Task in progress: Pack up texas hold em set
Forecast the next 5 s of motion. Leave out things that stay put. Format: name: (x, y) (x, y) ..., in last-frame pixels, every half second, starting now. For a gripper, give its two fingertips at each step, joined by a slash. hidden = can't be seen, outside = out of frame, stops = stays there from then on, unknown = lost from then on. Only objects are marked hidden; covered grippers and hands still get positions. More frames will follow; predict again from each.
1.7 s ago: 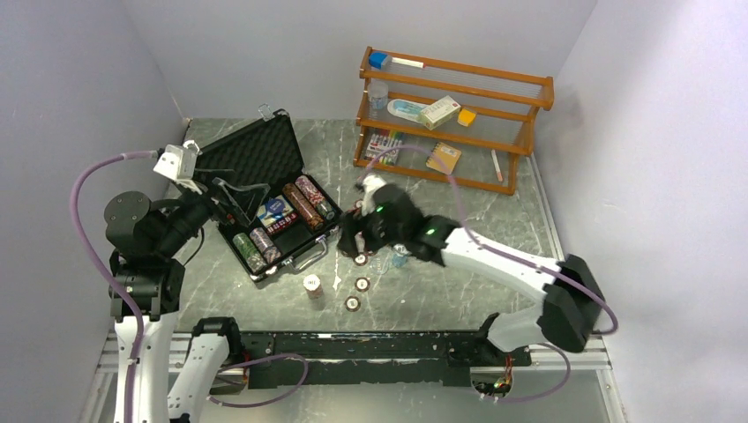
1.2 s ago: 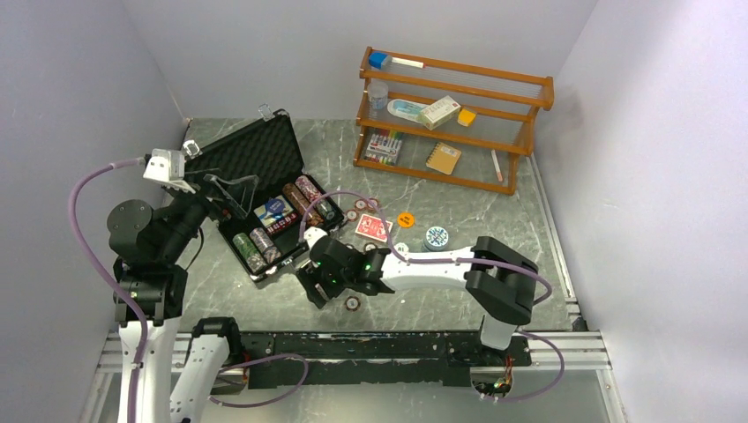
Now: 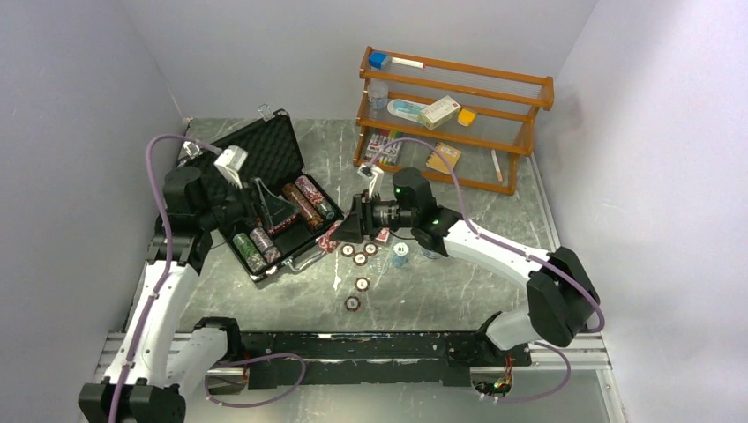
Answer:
red poker chip stack: (330, 237) (341, 230) (344, 229) (344, 228) (329, 218) hidden hidden hidden hidden hidden hidden
robot's left gripper: (283, 202)/(299, 208) (323, 227)/(329, 241) (340, 240)/(342, 250) (343, 244)/(343, 247) (336, 234)/(341, 237) (261, 238)/(272, 231) (226, 246)/(235, 237) (225, 237)/(235, 229) (227, 233)/(236, 226) (232, 237)/(241, 228) (235, 238)/(244, 230)
robot's right gripper: (330, 236)/(337, 231) (342, 234)/(343, 229) (342, 237)/(342, 232) (342, 237)/(342, 231) (343, 221)/(352, 213) (370, 191)/(391, 189) (374, 197)/(396, 196) (375, 202)/(396, 201) stops

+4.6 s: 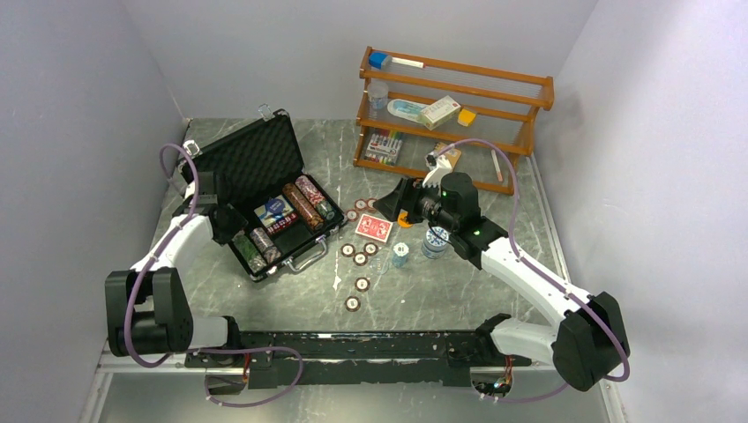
light blue poker chip stack: (400, 255) (400, 255) (400, 255) (400, 255) (400, 255) (399, 255) (390, 253) (365, 249) (342, 251) stops
robot's left gripper: (233, 237)/(242, 228) (234, 239)/(244, 230) (229, 242)/(245, 228) (231, 218)/(251, 202) (249, 186)/(273, 183) (250, 189)/(277, 190) (249, 190)/(276, 191) (281, 200)/(299, 207) (333, 231)/(340, 249) (335, 240)/(337, 258) (338, 248)/(339, 262)
robot's right gripper: (375, 203)/(397, 201) (375, 204)/(397, 203) (376, 204)/(397, 203) (382, 209)/(405, 208) (368, 240)/(396, 234) (385, 249)/(410, 247) (391, 245)/(405, 244) (354, 233)/(365, 229) (342, 240)/(347, 234) (344, 248)/(346, 242) (343, 248)/(344, 241)

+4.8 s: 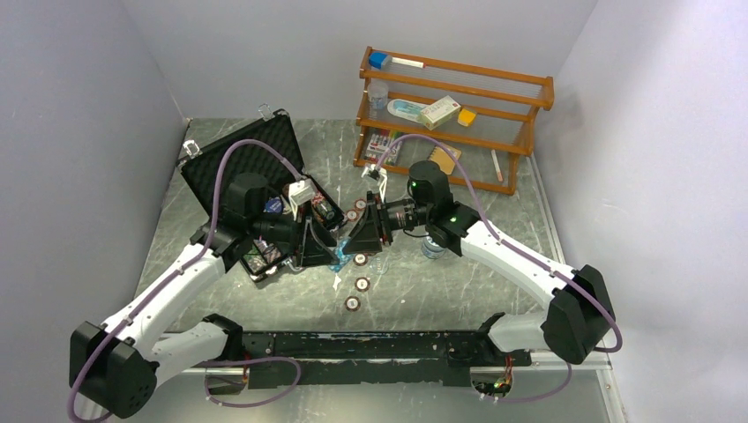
light blue poker chip stack: (341, 255) (341, 249) (339, 237) (331, 220) hidden hidden (250, 223) stops
robot's left gripper: (336, 245)/(338, 261) (340, 249)/(340, 265) (340, 250)/(341, 257) (303, 225)/(314, 223) (260, 231)/(270, 223) (244, 229)/(253, 221) (242, 224)/(252, 216) (243, 226)/(252, 219) (247, 228)/(257, 221) (241, 224)/(258, 212) (251, 201)/(274, 190)
robot's right gripper: (343, 249)/(345, 241) (342, 248)/(343, 240) (340, 246)/(345, 230) (366, 195)/(391, 188) (368, 196)/(394, 193) (367, 198)/(393, 195) (367, 199)/(393, 197) (369, 203)/(394, 200) (371, 203)/(397, 201) (372, 203)/(397, 201) (376, 206)/(403, 205)

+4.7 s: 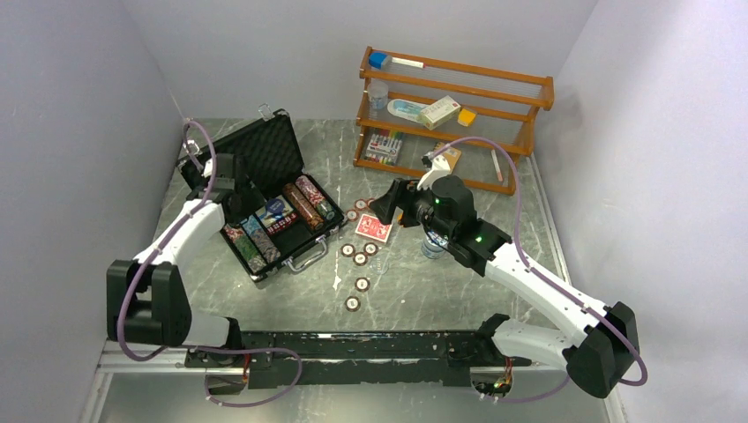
red card deck: (374, 228) (374, 228) (374, 228) (374, 228) (371, 232) (368, 235) (366, 237) (364, 240) (363, 241) (363, 239) (355, 223)
brown poker chip: (370, 248) (370, 248) (370, 248) (370, 248) (370, 252) (369, 255) (368, 257) (366, 261) stops
robot's left gripper: (240, 218)/(259, 206) (267, 182)/(290, 183) (269, 180)/(293, 189) (275, 183)/(297, 191) (276, 184)/(298, 192) (277, 185)/(299, 192) (277, 185)/(299, 192) (278, 186)/(300, 193) (278, 187)/(300, 193) (278, 188)/(300, 194) (275, 194)/(301, 196)
robot's right gripper: (372, 203)/(397, 201) (385, 210)/(413, 212) (387, 213)/(416, 214) (372, 233)/(393, 219) (367, 239)/(382, 221) (366, 242)/(380, 224) (364, 245)/(378, 224) (359, 249)/(373, 227) (359, 252)/(374, 228) (362, 247)/(372, 231) (356, 223)/(370, 205)

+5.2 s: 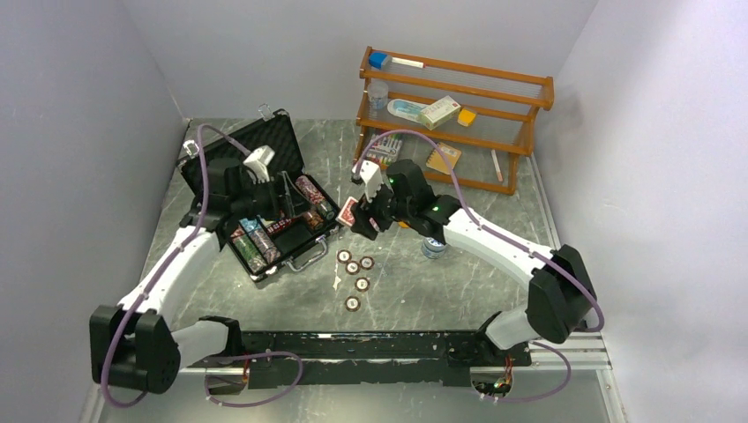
red card deck: (351, 215) (335, 230) (330, 228) (316, 224) (292, 228) (295, 227) (297, 226) (294, 228) (293, 231) stops
robot's left gripper: (297, 208)/(315, 207) (329, 232)/(338, 225) (334, 229)/(336, 228) (299, 217)/(301, 215) (282, 225)/(284, 222) (284, 225)/(286, 222) (289, 223)/(291, 220) (284, 225)/(287, 222) (287, 227)/(292, 222) (273, 234)/(293, 217) (274, 233)/(289, 222)
robot's right gripper: (353, 227)/(366, 208) (339, 242)/(347, 221) (338, 245)/(348, 221) (343, 227)/(363, 200) (347, 233)/(368, 213) (346, 234)/(367, 214) stops

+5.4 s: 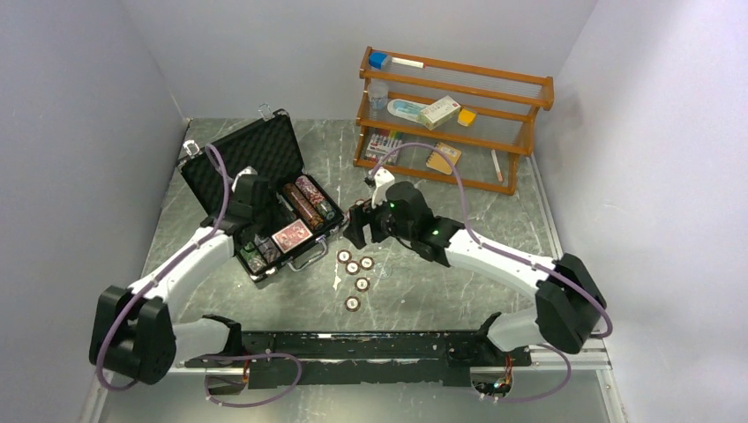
clear dealer button: (380, 273) (380, 273) (380, 273) (380, 273) hidden hidden (289, 236) stops
robot's left gripper: (279, 225)/(294, 216) (257, 190)/(277, 183) (237, 184)/(261, 178) (231, 184)/(256, 177) (216, 187)/(241, 177) (194, 196)/(217, 181) (196, 198)/(220, 182) stops
robot's right gripper: (345, 232)/(368, 218) (365, 249)/(391, 238) (373, 273)/(398, 262) (377, 270)/(391, 263) (353, 239)/(368, 232) (293, 218)/(307, 212) (283, 231)/(297, 224) (280, 237)/(302, 225) (326, 197)/(351, 190) (391, 202)/(418, 201) (393, 214)/(417, 212)

